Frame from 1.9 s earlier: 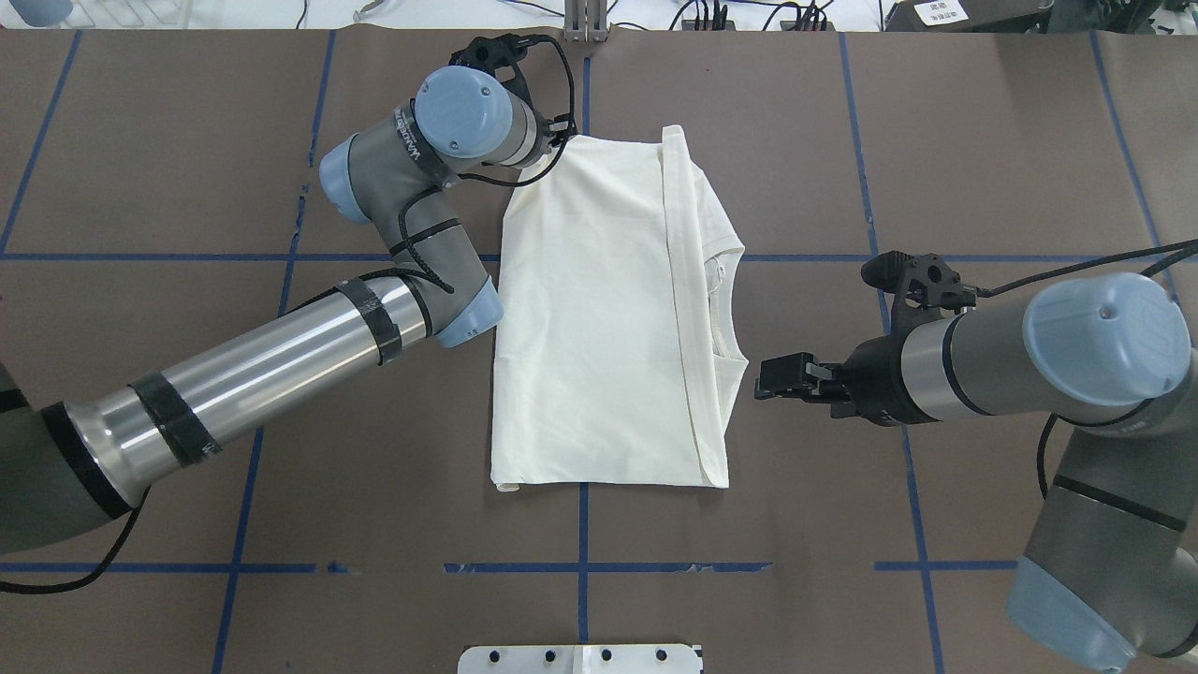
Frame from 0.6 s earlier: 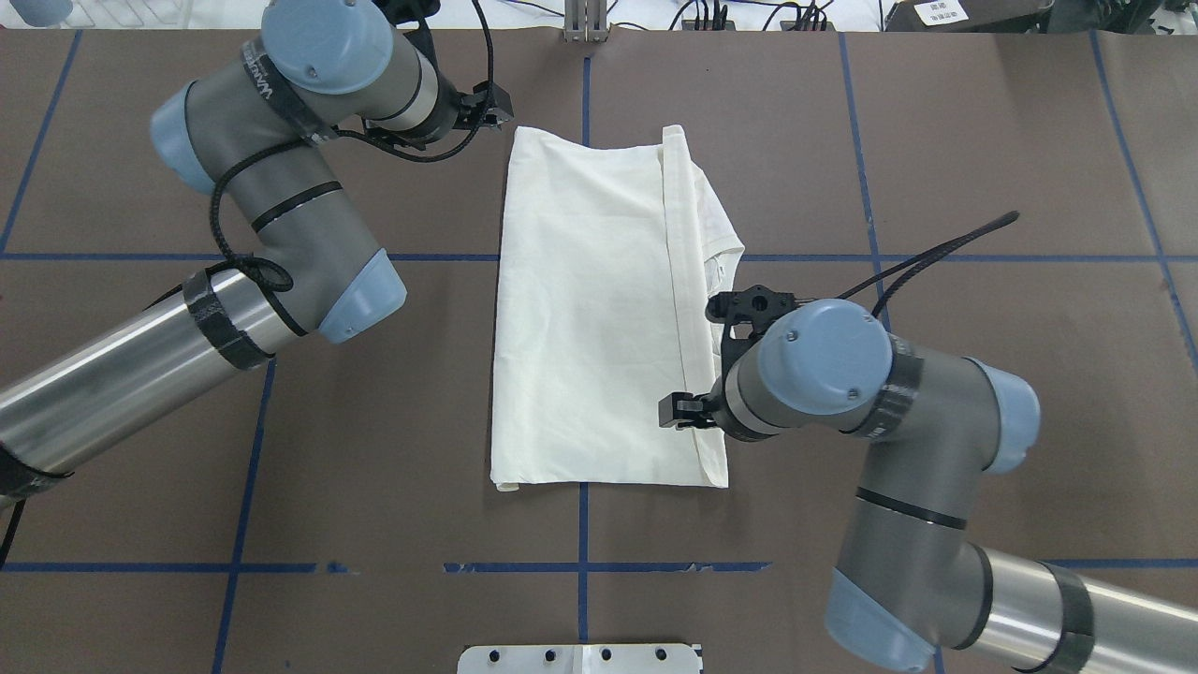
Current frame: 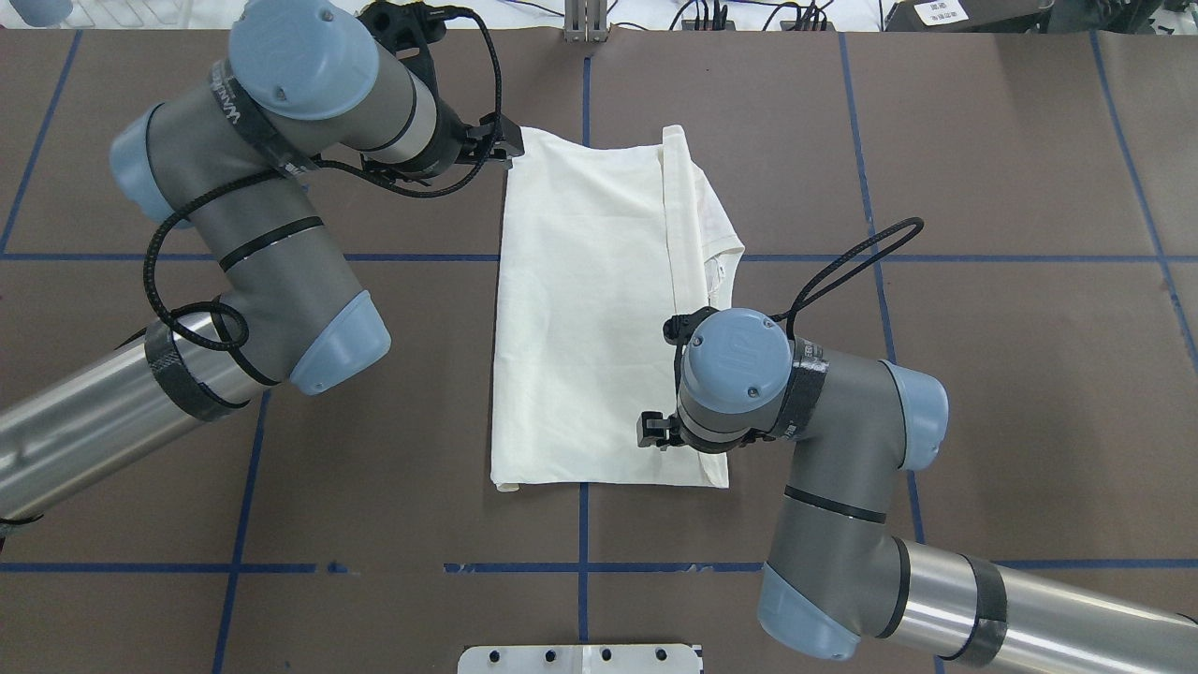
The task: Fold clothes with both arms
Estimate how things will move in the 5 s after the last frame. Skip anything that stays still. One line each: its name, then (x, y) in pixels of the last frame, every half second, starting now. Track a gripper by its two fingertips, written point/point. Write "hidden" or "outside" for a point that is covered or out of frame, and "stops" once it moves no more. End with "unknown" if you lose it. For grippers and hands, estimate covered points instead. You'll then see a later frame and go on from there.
robot's left gripper: (432, 176)/(506, 161) (438, 188)/(511, 174) (443, 192)/(516, 178) (446, 196)/(520, 182) (453, 203)/(526, 189) (459, 207)/(533, 192) (465, 262)/(536, 245) (491, 418)/(555, 386) (485, 471)/(547, 434) (488, 487)/(543, 455) (503, 483)/(526, 469)
robot's right gripper: (667, 443)/(738, 439) (685, 452)/(756, 445) (696, 453)/(767, 446) (710, 445)/(780, 438) (737, 430)/(808, 421) (774, 404)/(847, 394) (740, 357)/(816, 347) (712, 353)/(789, 346) stops

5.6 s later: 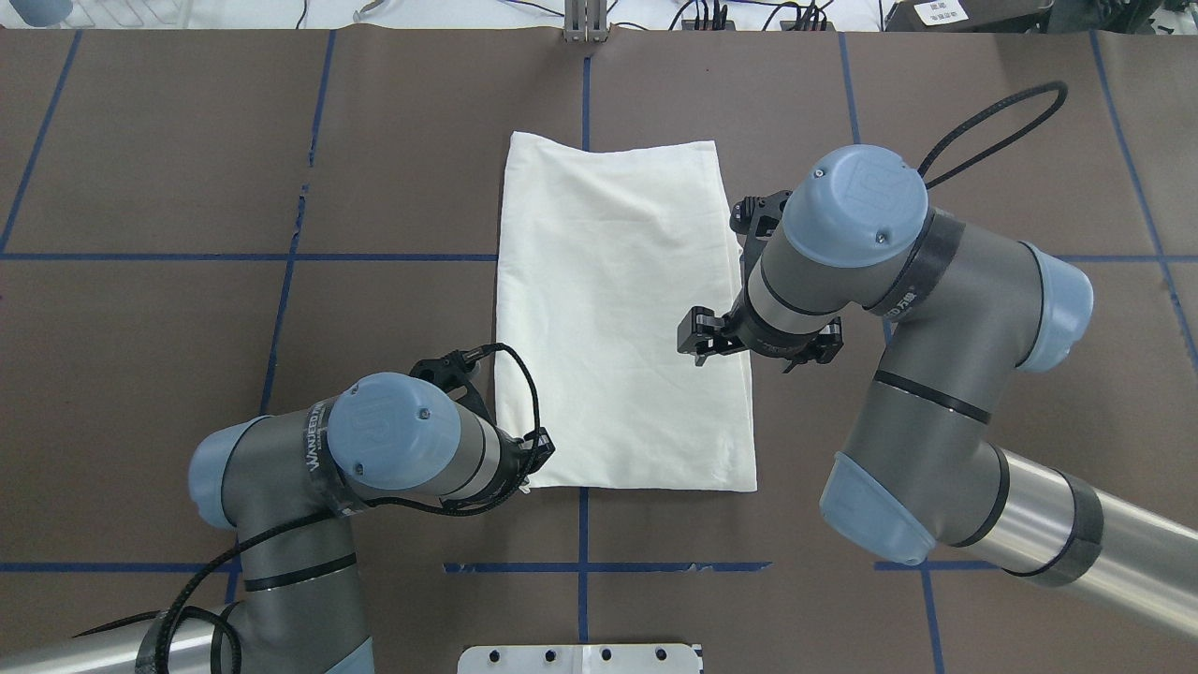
white shirt: (622, 318) (620, 322) (620, 322) (620, 322) (620, 322) (620, 322) (616, 329) (608, 355) (599, 386) (603, 334) (605, 301)
robot's left gripper: (519, 478)/(522, 476) (523, 480)/(526, 478) (526, 480)/(530, 478) (527, 480)/(531, 478) (528, 480)/(532, 478) (529, 480)/(533, 478) (527, 483)/(531, 481) (521, 552)/(525, 550) (527, 553)/(531, 551) (510, 403)/(514, 401) (502, 288)/(505, 286)
robot's right gripper: (700, 361)/(779, 367) (679, 419)/(748, 452) (690, 459)/(753, 497) (696, 464)/(756, 500) (705, 465)/(743, 488) (710, 460)/(715, 463) (697, 458)/(702, 461) (691, 511)/(696, 514) (685, 490)/(690, 493) (693, 348)/(698, 352) (675, 254)/(679, 258)

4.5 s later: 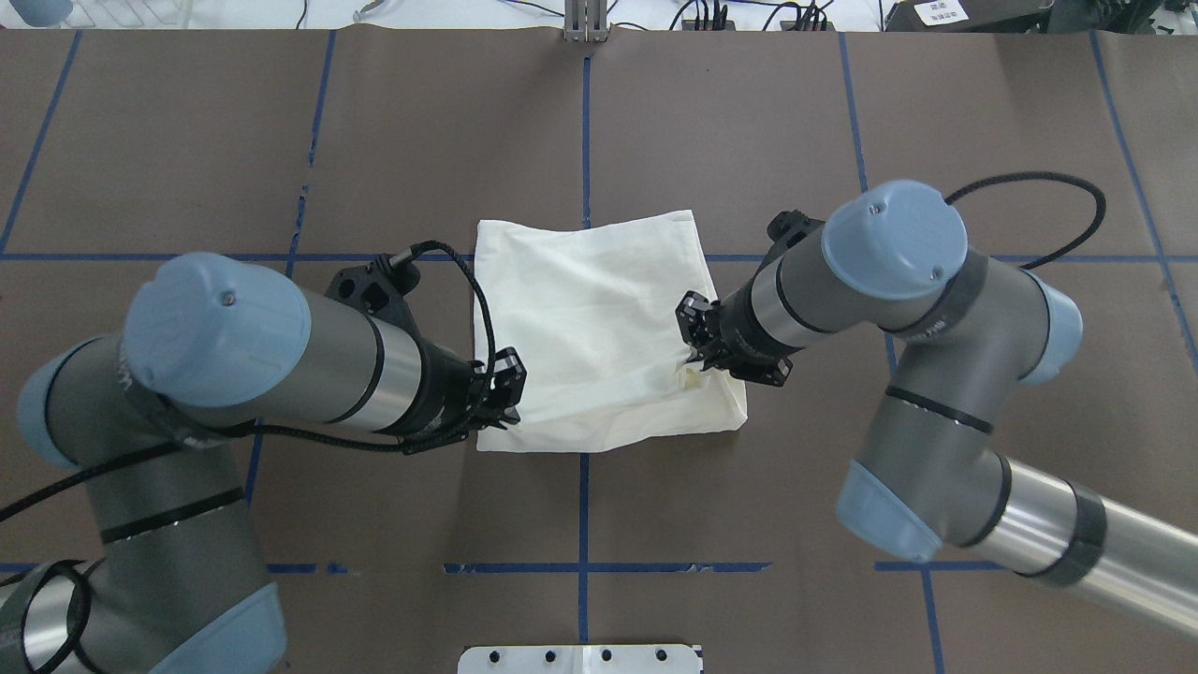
white shirt: (603, 337) (604, 304) (599, 292) (599, 290) (600, 286) (601, 282) (601, 281) (601, 281) (601, 283) (598, 298) (597, 306)
robot's left gripper: (510, 418)/(514, 415) (506, 298)/(509, 295) (491, 229)/(494, 227) (496, 221)/(500, 218) (465, 221)/(518, 186) (471, 256)/(525, 221) (499, 280)/(551, 249) (513, 304)/(565, 276) (511, 352)/(565, 330) (528, 404)/(584, 385) (531, 430)/(588, 412)
robot's right gripper: (694, 361)/(699, 365) (676, 260)/(680, 263) (661, 224)/(665, 228) (660, 214)/(666, 219) (670, 159)/(711, 190) (710, 130)/(769, 167) (722, 125)/(782, 159) (722, 124)/(783, 158) (725, 120)/(786, 155) (728, 116)/(789, 151) (736, 107)/(797, 143)

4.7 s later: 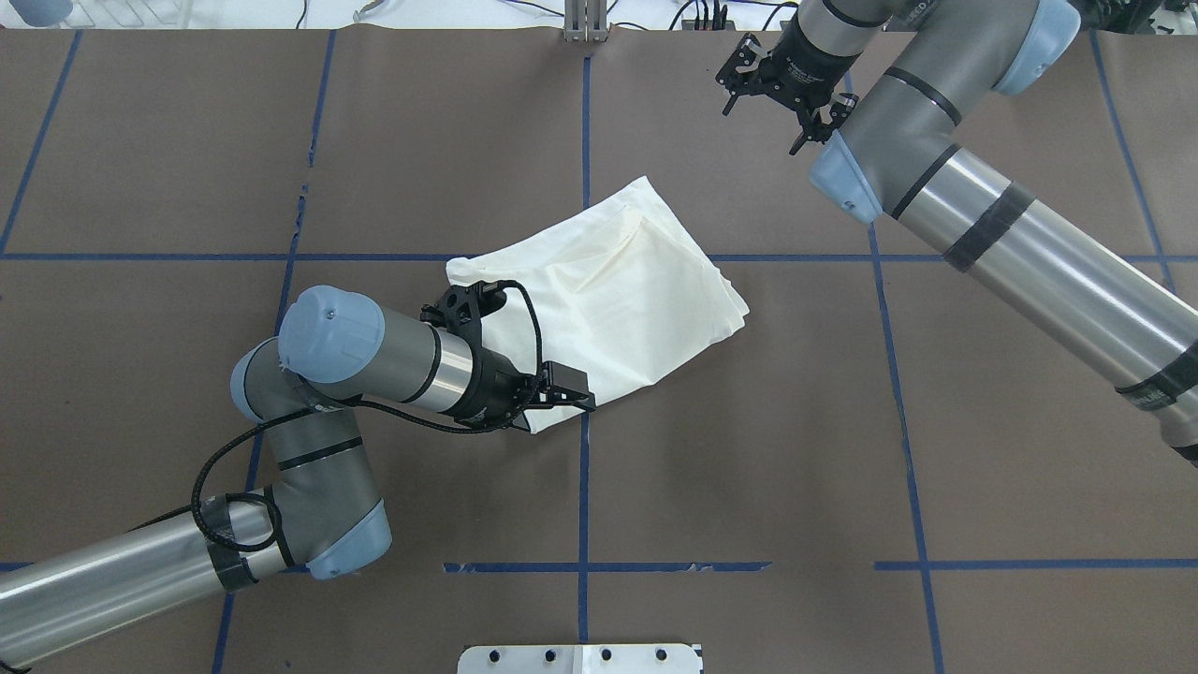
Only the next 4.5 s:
robot's left gripper: (536, 420)/(592, 402) (497, 430)/(554, 412) (354, 325)/(424, 320) (17, 142)/(102, 172) outside outside outside outside stops
robot's right gripper: (730, 114)/(791, 149) (759, 101)/(821, 135) (918, 102)/(990, 118) (1152, 168)/outside outside outside outside outside outside outside

